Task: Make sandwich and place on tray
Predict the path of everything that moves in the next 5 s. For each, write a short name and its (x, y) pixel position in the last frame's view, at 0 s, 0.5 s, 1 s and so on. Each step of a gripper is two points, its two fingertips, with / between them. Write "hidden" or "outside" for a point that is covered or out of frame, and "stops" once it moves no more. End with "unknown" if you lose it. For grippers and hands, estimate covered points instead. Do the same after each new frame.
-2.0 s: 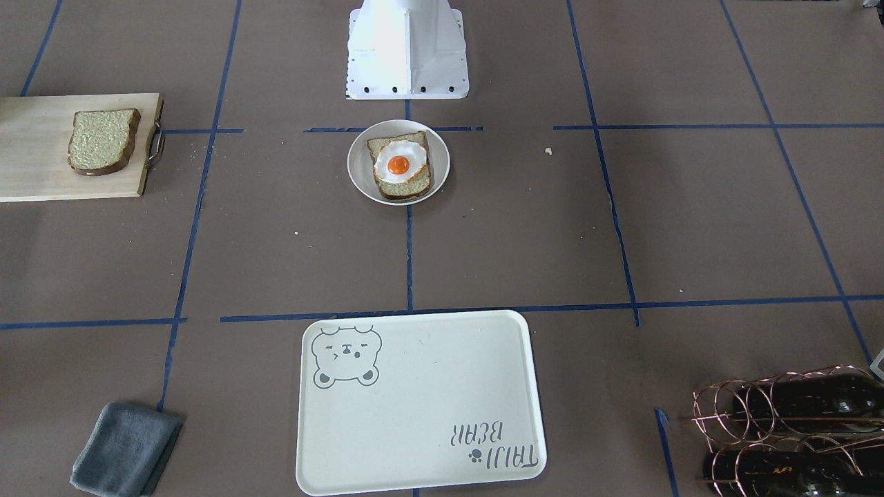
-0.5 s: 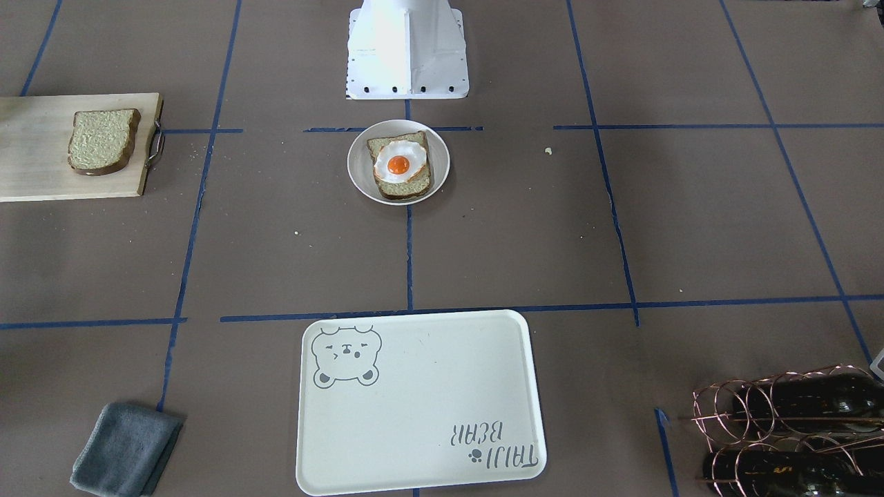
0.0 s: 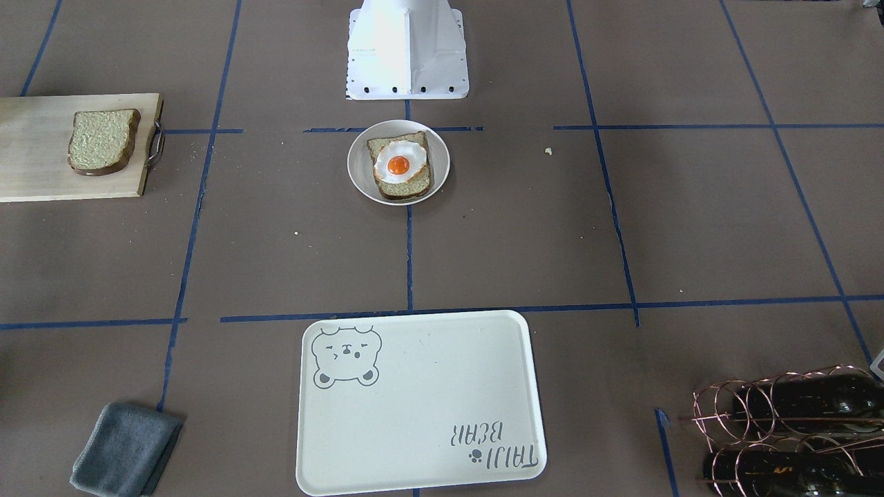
plain bread slice: (104, 141) (104, 141) (104, 141) (104, 141) (104, 141) (104, 141) (104, 141) (106, 139) (141, 137) (232, 137) (323, 137)
robot's right gripper: outside (7, 161)/outside (53, 167)/(9, 178) (84, 162)/(51, 174) (85, 158)/(59, 167) (87, 156)/(63, 165) (80, 160)/(76, 162) (83, 157)/(81, 158) (94, 139)/(93, 140) (153, 148)/(152, 149) (292, 150)/(291, 151)

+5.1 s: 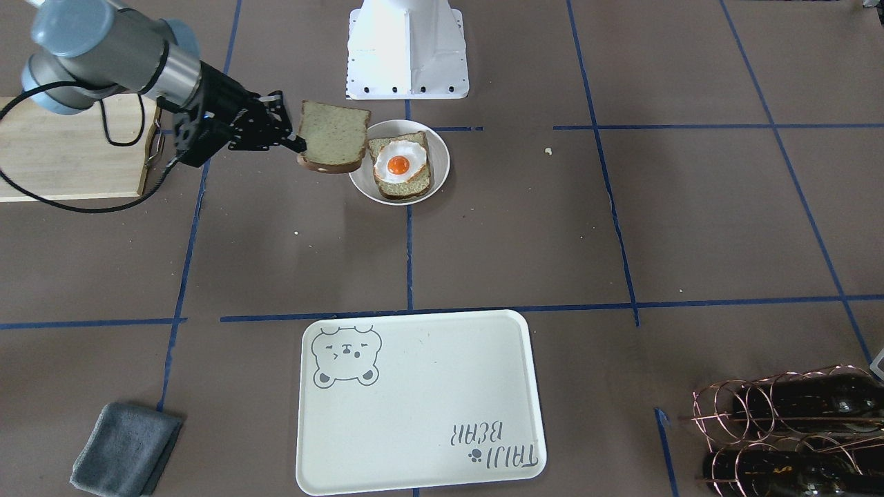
plain bread slice: (333, 137) (355, 141) (376, 146) (398, 150) stops
robot's left gripper: outside outside outside outside outside outside outside outside outside/(854, 194) (700, 227)/(650, 197) (542, 190)/(498, 175)
robot's right gripper: (307, 149)/(306, 149) (373, 147)/(372, 147) (376, 159)/(375, 159) (378, 164)/(376, 165) (384, 162)/(371, 171) (369, 178)/(330, 197) (277, 229)/(227, 246) (122, 254)/(63, 274) outside outside outside

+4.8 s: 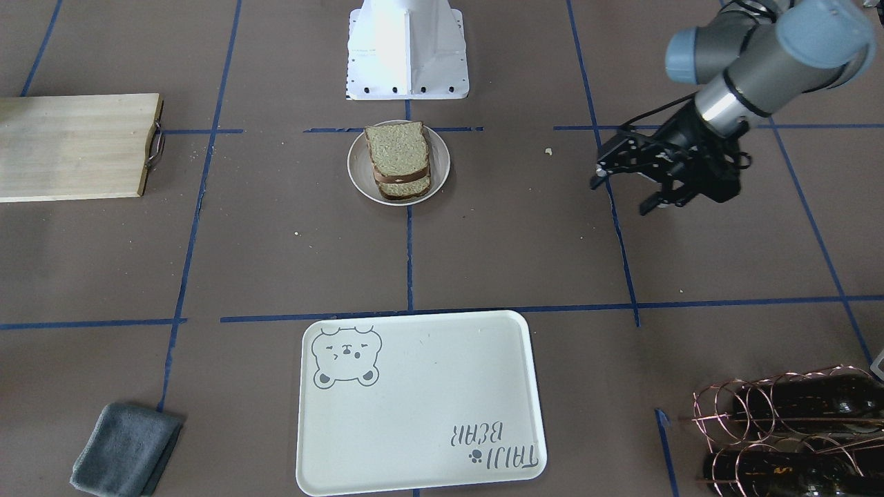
plain bread slice: (398, 150) (398, 150) (398, 150) (398, 150) (398, 150) (399, 153) (400, 158) (405, 193) (412, 242) (418, 290) (417, 346)
round white plate: (398, 163) (398, 163) (398, 163) (398, 163) (398, 163) (399, 166) (401, 170) (408, 207) (417, 256) (425, 306) (425, 361)
bread slice with fried egg: (401, 164) (401, 164) (401, 164) (401, 164) (401, 164) (402, 167) (404, 171) (411, 209) (420, 259) (429, 310) (429, 364)
robot's left gripper: (591, 202)/(546, 181) (509, 175)/(467, 164) (477, 164)/(452, 158) (457, 159)/(438, 155) (447, 163)/(432, 160) (441, 163)/(438, 162) (440, 163)/(438, 162) (466, 193)/(464, 193) (482, 253)/(480, 253) (478, 323)/(476, 324) (481, 371)/(479, 371)

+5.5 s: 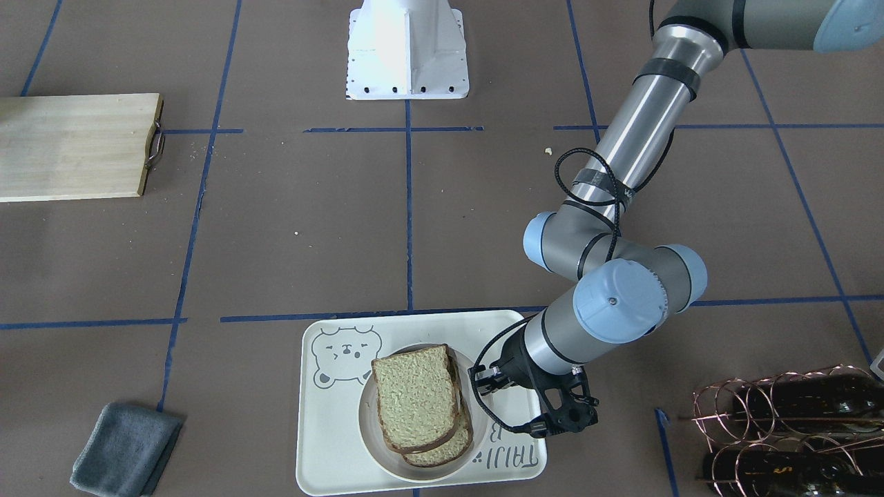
robot's left gripper: (480, 399)/(477, 399) (470, 393)/(457, 395) (491, 396)/(447, 399) (560, 374)/(502, 371) (741, 305)/(676, 288) outside/(850, 250) outside outside outside stops

